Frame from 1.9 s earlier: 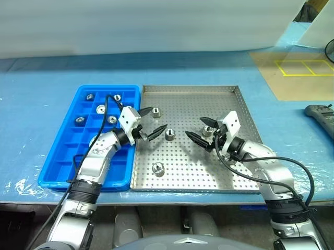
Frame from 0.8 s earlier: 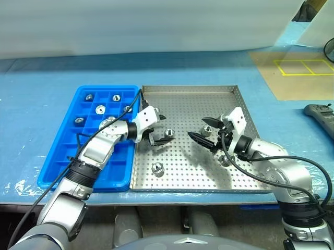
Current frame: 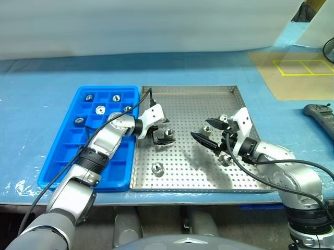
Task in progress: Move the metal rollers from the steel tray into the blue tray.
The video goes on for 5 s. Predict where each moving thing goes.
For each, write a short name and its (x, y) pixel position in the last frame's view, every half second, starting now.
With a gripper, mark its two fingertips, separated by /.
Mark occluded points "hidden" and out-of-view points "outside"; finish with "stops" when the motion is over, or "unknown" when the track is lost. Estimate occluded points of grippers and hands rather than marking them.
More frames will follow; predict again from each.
metal roller: (170, 135) (170, 135) (169, 136) (169, 137) (164, 130) (146, 124) (127, 124) (107, 126) (91, 129) (83, 137) (81, 141)
metal roller: (158, 169) (158, 170) (158, 170) (158, 170) (158, 170) (159, 170) (163, 170) (165, 170) stops
metal roller: hidden hidden hidden hidden (156, 113) (157, 113) (162, 113) (166, 113) (170, 113) stops
left gripper: (176, 140)/(170, 121) (176, 143)/(171, 125) (175, 142)/(171, 129) (174, 141)/(171, 133) (169, 134)/(166, 126) (153, 127)/(147, 119) (133, 126)/(125, 118) (114, 126)/(104, 121) (98, 128)/(86, 124) (91, 136)/(77, 134) (89, 140)/(75, 138)
right gripper: (190, 133)/(205, 120) (191, 133)/(206, 121) (191, 134)/(206, 121) (190, 134)/(206, 121) (187, 136)/(200, 123) (176, 139)/(187, 123) (168, 142)/(176, 124) (164, 144)/(171, 126) (161, 145)/(168, 127) stops

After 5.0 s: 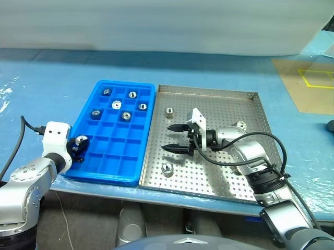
metal roller: (81, 141) hidden hidden hidden hidden hidden hidden hidden (68, 153) stops
metal roller: (168, 170) (168, 170) (168, 170) (165, 170) (161, 170) (158, 170) stops
metal roller: (170, 113) (170, 113) (170, 113) (167, 113) (160, 113) (156, 113) stops
left gripper: (89, 140)/(75, 138) (98, 134)/(80, 130) (108, 129)/(85, 121) (141, 129)/(124, 114) (158, 141)/(151, 120) (164, 159)/(164, 136) (161, 170)/(165, 147) (155, 176)/(161, 153) (157, 180)/(164, 155) (158, 182)/(166, 157) (159, 179)/(165, 162)
right gripper: (161, 147)/(166, 128) (161, 145)/(167, 125) (161, 143)/(167, 122) (169, 138)/(176, 117) (181, 138)/(191, 119) (187, 140)/(199, 122) (189, 141)/(201, 123) (188, 142)/(201, 124) (188, 142)/(201, 124) (190, 155)/(201, 134) (192, 164)/(201, 141)

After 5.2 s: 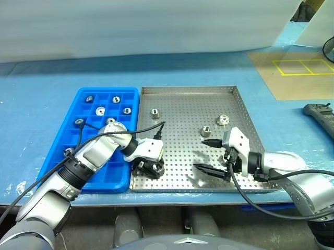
metal roller: (68, 153) (68, 153) hidden hidden (77, 146) hidden hidden hidden hidden hidden hidden
metal roller: (158, 169) (159, 164) (154, 147) (142, 135) (123, 122) (101, 119) (101, 124) (106, 124) hidden (104, 130) hidden
metal roller: (155, 114) (155, 114) (156, 113) (161, 113) (165, 113) (172, 113) (173, 113) (172, 113) (173, 113) (168, 113) (162, 113)
left gripper: (159, 176)/(164, 165) (160, 170)/(164, 160) (156, 153)/(158, 143) (148, 139)/(145, 129) (129, 125)/(120, 116) (108, 120)/(96, 115) (107, 125)/(95, 121) (115, 124)/(102, 119) (125, 121)/(104, 113) (148, 106)/(130, 97) (163, 107)/(151, 93)
right gripper: (193, 165)/(201, 142) (191, 166)/(200, 143) (183, 160)/(189, 137) (172, 152)/(176, 130) (163, 153)/(166, 130) (161, 154)/(162, 131) (161, 154)/(163, 132) (162, 153)/(164, 132) (162, 153)/(165, 130) (167, 144)/(174, 123) (170, 134)/(182, 117)

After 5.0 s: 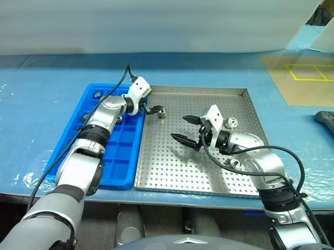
left gripper: (163, 107)/(151, 93) (167, 108)/(158, 95) (169, 96)/(157, 83) (169, 93)/(157, 81) (165, 111)/(159, 94) (164, 115)/(161, 97) (164, 116)/(160, 99) (164, 117)/(160, 101) (163, 118)/(160, 102) (162, 117)/(161, 102) (158, 117)/(159, 106)
right gripper: (170, 134)/(182, 117) (171, 134)/(184, 119) (170, 135)/(183, 119) (169, 135)/(182, 120) (169, 135)/(182, 119) (170, 131)/(185, 118) (169, 135)/(184, 122) (167, 140)/(182, 126) stops

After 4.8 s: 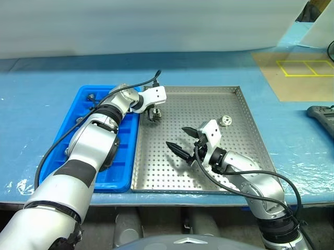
metal roller: (69, 152) (69, 152) (69, 152) hidden hidden (76, 145) hidden hidden hidden hidden hidden
metal roller: (157, 113) (155, 111) (161, 104) (157, 95) (152, 106) (153, 118) stops
left gripper: (160, 119)/(160, 104) (156, 116)/(158, 108) (162, 108)/(160, 100) (158, 100)/(155, 91) (153, 97)/(148, 86) (148, 106)/(141, 91) (155, 106)/(149, 93) (157, 108)/(154, 95) (156, 115)/(155, 102) (154, 120)/(154, 107) (153, 122)/(153, 110)
right gripper: (166, 142)/(182, 128) (166, 141)/(182, 127) (165, 141)/(181, 127) (164, 135)/(178, 120) (164, 129)/(176, 112) (162, 129)/(171, 109) (164, 133)/(174, 115) (166, 135)/(178, 118) (166, 137)/(178, 120) (163, 139)/(175, 122) (161, 139)/(174, 123)

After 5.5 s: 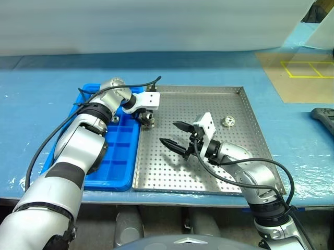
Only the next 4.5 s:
metal roller: (150, 119) (148, 119) (148, 119) (148, 119) (148, 120) (150, 120) (152, 119) (153, 115) (155, 109) (153, 103)
left gripper: (152, 124)/(153, 112) (151, 120)/(154, 115) (152, 121)/(153, 110) (150, 122)/(152, 108) (148, 123)/(151, 110) (150, 123)/(152, 113) (151, 122)/(153, 114) (154, 118)/(154, 110) (156, 111)/(155, 104) (155, 106)/(153, 98)

